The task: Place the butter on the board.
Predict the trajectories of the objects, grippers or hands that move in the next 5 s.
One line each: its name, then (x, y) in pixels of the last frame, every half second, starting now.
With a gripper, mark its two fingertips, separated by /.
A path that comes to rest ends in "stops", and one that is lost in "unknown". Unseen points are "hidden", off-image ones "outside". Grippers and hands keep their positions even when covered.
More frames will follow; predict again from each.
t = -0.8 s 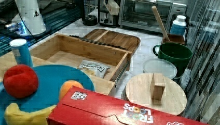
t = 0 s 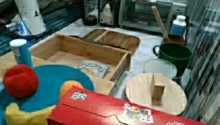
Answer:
wooden butter block: (107, 13) (105, 17) (103, 21) (102, 24) (106, 25) (109, 27) (109, 31) (110, 35) stops
black robot gripper: (102, 11)/(112, 10) (101, 15)/(110, 15) (100, 18)/(108, 19) (100, 21)/(107, 23) (103, 23)/(111, 25) (105, 24)/(114, 26) (103, 24)/(114, 27) (100, 24)/(115, 29) stops

